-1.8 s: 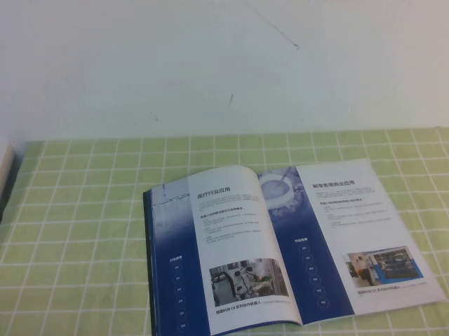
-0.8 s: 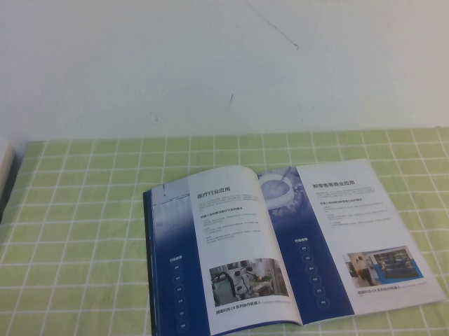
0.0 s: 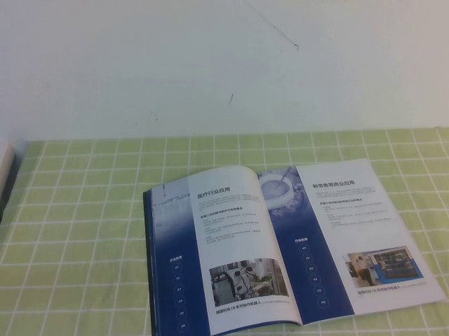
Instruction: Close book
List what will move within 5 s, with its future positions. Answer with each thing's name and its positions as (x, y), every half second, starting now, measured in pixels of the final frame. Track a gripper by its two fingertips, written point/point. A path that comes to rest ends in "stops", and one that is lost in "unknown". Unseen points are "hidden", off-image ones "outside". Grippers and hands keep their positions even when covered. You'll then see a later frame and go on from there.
blue robotics brochure book: (279, 248) (279, 248) (279, 248) (279, 248) (279, 247) (282, 244) (287, 242) (282, 239) (284, 240) (284, 241) (282, 244)
left gripper: outside outside outside (100, 279)/(100, 263) (143, 266)/(144, 256) (172, 256)/(175, 246) (195, 251)/(197, 242) (257, 218)/(260, 209) (253, 217)/(258, 208) (188, 253)/(193, 242) (182, 256)/(186, 244)
right gripper: outside outside outside (417, 258)/(412, 244) (389, 284)/(383, 273) (377, 290)/(371, 278) (376, 287)/(370, 276) (373, 280)/(369, 270) (397, 259)/(391, 248) (389, 279)/(380, 264) (411, 198)/(398, 160)

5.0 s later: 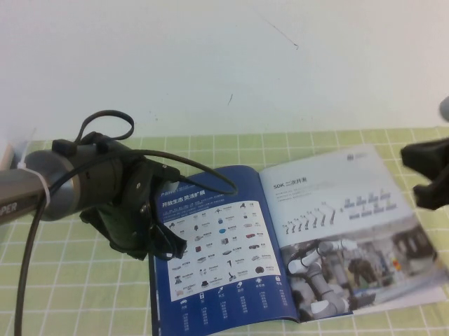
left gripper: (181, 256)/(185, 244) (192, 260)/(195, 247) (184, 267)/(188, 254) (227, 253)/(229, 242) (198, 249)/(202, 237) (196, 251)/(200, 239) (206, 251)/(209, 239) (234, 240)/(238, 227) (253, 231)/(257, 219) (233, 237)/(236, 226) (212, 243)/(215, 233)
right gripper: (415, 192)/(402, 153) (352, 274)/(347, 262) (348, 272)/(343, 258) (348, 272)/(343, 258) (359, 267)/(353, 251) (367, 273)/(361, 260) (375, 273)/(370, 262) (392, 238)/(382, 219) (402, 214)/(390, 191) (385, 238)/(375, 220) (368, 262)/(361, 248)

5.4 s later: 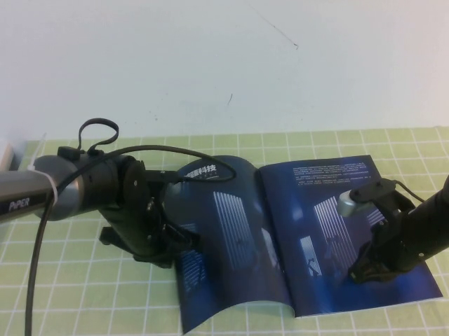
blue robotics brochure book: (288, 239) (344, 230) (350, 237) stops
left gripper: (196, 247)/(199, 238) (265, 209)/(267, 199) (215, 218)/(221, 204) (119, 242)/(118, 231) (43, 262)/(36, 252) outside outside outside outside outside outside
right gripper: (355, 281)/(349, 272) (423, 190)/(410, 171) outside outside outside outside outside outside outside outside outside

